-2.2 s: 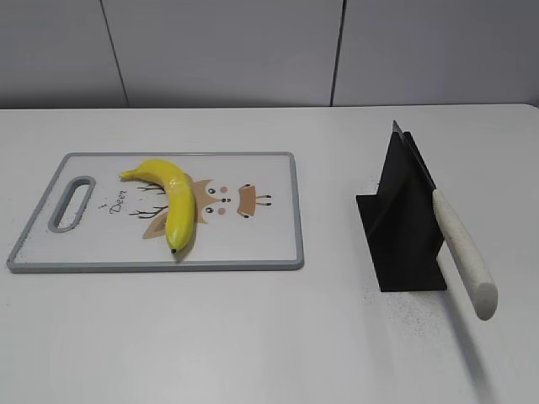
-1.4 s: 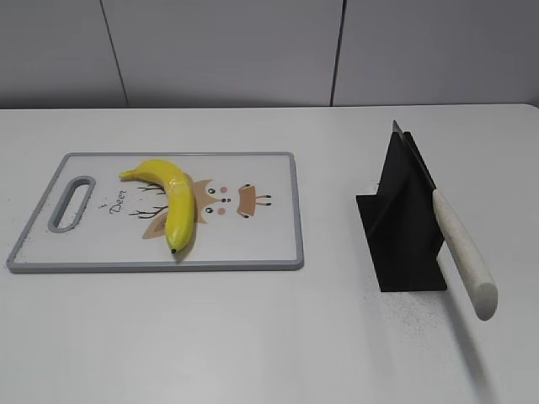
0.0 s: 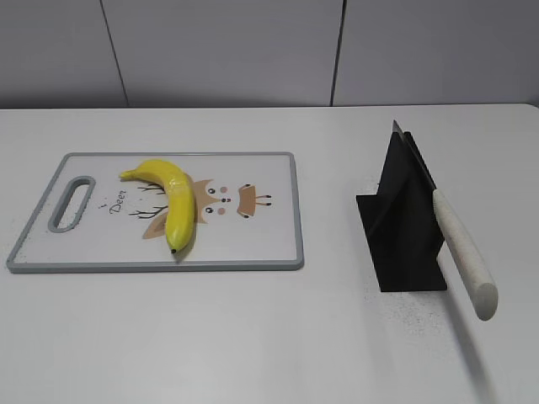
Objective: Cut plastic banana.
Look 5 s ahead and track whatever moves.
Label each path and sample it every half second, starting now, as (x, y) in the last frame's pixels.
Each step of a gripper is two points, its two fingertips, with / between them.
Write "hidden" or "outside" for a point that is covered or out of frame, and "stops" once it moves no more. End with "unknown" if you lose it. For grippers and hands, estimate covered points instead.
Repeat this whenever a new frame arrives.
white-handled kitchen knife: (441, 215) (441, 215) (441, 215) (441, 215) (441, 215) (441, 215) (442, 214) (443, 189) (442, 98) (417, 27) (357, 22)
robot's right gripper: outside outside (535, 183)/outside outside (471, 219)/(527, 214) (441, 265)/(494, 260) (450, 275)/(469, 275) (448, 246)/(467, 246) (453, 131)/(473, 133) (458, 40)/(476, 38) (416, 33)/(426, 23)

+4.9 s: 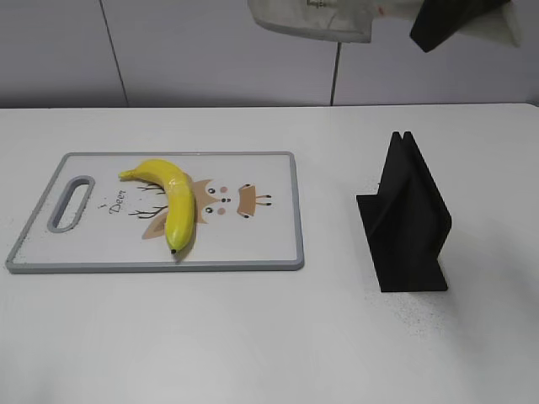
white-handled kitchen knife: (374, 15) (267, 56) (195, 57) (190, 73) (192, 107) (205, 167) (207, 168) (205, 134) (201, 87) (205, 71) (247, 42)
robot's left gripper: outside outside outside/(27, 35) (82, 76)/(80, 101) (88, 93)/(88, 95) (124, 179)/(124, 181) (132, 193)/(132, 195) (126, 146)/(126, 147) (108, 102)/(108, 103) (101, 50)/(112, 97) outside
robot's right gripper: (427, 31)/(439, 23) (355, 54)/(356, 42) (282, 62)/(281, 51) (271, 80)/(270, 70) (264, 91)/(264, 81) (271, 177)/(271, 169) (273, 187)/(273, 179) (273, 134)/(273, 125) (274, 86)/(274, 75) (271, 82)/(272, 73) (290, 62)/(293, 53)

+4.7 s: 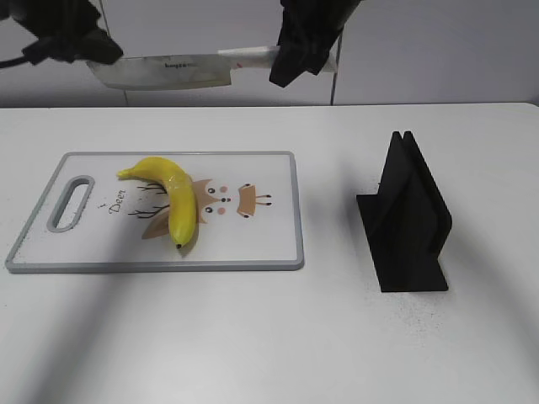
white-handled kitchen knife: (207, 68) (269, 27) (342, 7) (389, 48) (436, 89) (463, 128) (469, 151) (462, 154) (456, 158) (453, 148) (450, 135)
robot's left gripper: (91, 9)/(111, 63) outside outside stops
robot's right gripper: (276, 79)/(277, 70) (312, 40)/(317, 32) (381, 22)/(393, 16) (464, 91)/(480, 87) (477, 126)/(495, 124) (509, 188)/(528, 187) (495, 211)/(514, 211) (459, 212)/(475, 212) (460, 204)/(477, 206) (448, 218)/(464, 219) (446, 204)/(463, 205)

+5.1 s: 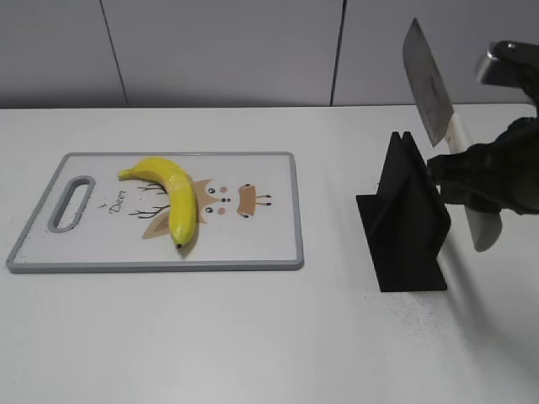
white-handled kitchen knife: (450, 133) (446, 148) (439, 163) (436, 189) (436, 199) stops
robot's right gripper: (449, 191)/(466, 192) (451, 202)/(467, 202) (442, 220)/(458, 219) (438, 241)/(455, 242) (436, 245)/(452, 246) (421, 196)/(486, 197) outside outside stops

